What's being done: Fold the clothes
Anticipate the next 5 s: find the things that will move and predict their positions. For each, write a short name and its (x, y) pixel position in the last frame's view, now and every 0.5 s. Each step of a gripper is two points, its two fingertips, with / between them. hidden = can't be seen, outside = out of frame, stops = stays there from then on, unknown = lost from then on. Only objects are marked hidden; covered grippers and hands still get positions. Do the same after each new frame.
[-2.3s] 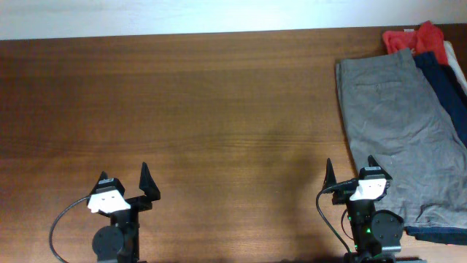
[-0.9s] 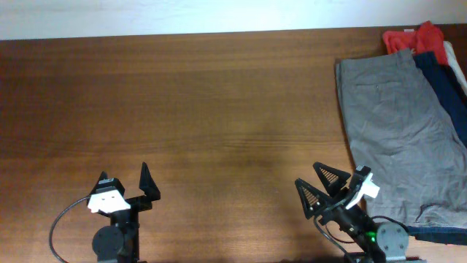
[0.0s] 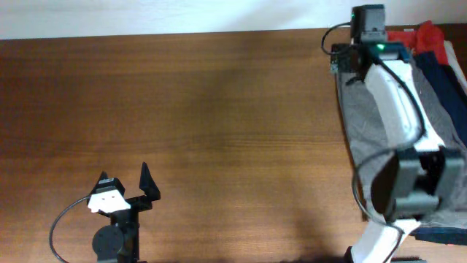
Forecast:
grey shorts: (406, 143) (406, 143) (406, 143) (409, 144) (355, 137) (260, 143) (228, 149) (225, 150) (223, 144) (241, 131) (241, 131)
robot's right gripper: (344, 58)/(381, 58) (330, 81)/(361, 75) (349, 83)/(352, 83) (366, 59)/(366, 59) (320, 41)/(320, 41) (172, 96)/(176, 94) (276, 92)/(316, 87) (296, 134)/(327, 143) (302, 124)/(302, 124) (307, 84)/(340, 90) (420, 88)/(455, 108)

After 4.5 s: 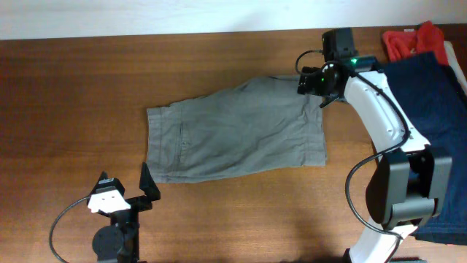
grey shorts: (241, 131) (241, 131) (241, 131) (241, 131) (241, 131) (242, 131) (205, 125) (197, 121) (209, 121) stops
robot's left gripper: (102, 173)/(140, 163) (102, 173)/(140, 163) (142, 159)/(174, 171) (118, 143)/(154, 132) (136, 148)/(165, 140) (156, 149)/(165, 147) (106, 136)/(106, 136) (183, 96)/(183, 96) (219, 119)/(241, 122) (244, 142)/(244, 142) (263, 133)/(263, 133)
robot's right gripper: (307, 84)/(340, 90) (420, 88)/(455, 108) stops

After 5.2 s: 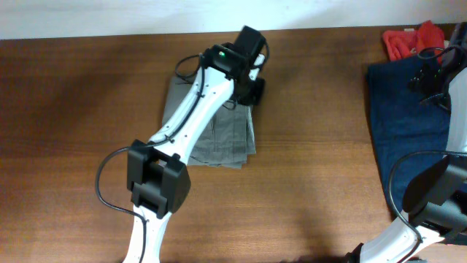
grey shorts: (209, 121) (209, 121) (209, 121) (209, 121) (187, 116) (80, 105) (100, 85) (62, 105) (69, 81) (68, 73) (67, 72)
robot's left gripper: (249, 95)/(249, 95) (241, 97)/(243, 98) (136, 71)/(174, 65) (156, 130)/(180, 121) (167, 111)/(167, 111) (50, 149)/(48, 137) (118, 106)/(118, 106) (49, 147)/(49, 147) (85, 107)/(85, 107) (76, 99)/(77, 95) (58, 120)/(67, 106)

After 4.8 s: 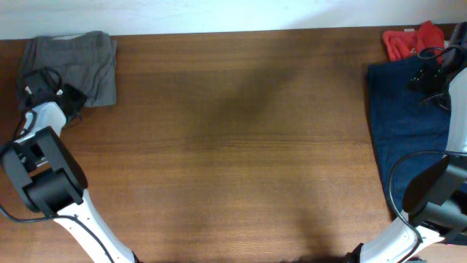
robot's left gripper: (72, 105)/(76, 99) (39, 96)/(40, 95) (54, 114)/(54, 114) (46, 95)/(46, 95) (43, 91)/(44, 91) (101, 94)/(105, 93) (89, 87)/(118, 72) (113, 158)/(149, 147) (126, 169)/(165, 167) (138, 161)/(176, 169) (120, 167)/(160, 166)

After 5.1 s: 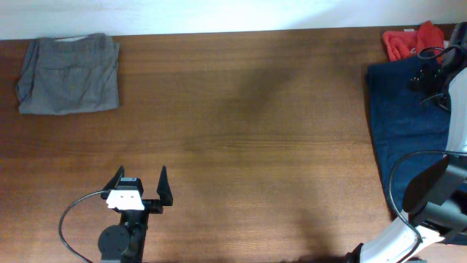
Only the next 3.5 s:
robot's right gripper: (422, 88)/(457, 110) (406, 76)/(443, 95) (368, 72)/(424, 81) (346, 148)/(383, 151) (337, 153)/(370, 156) (331, 158)/(370, 158) stops

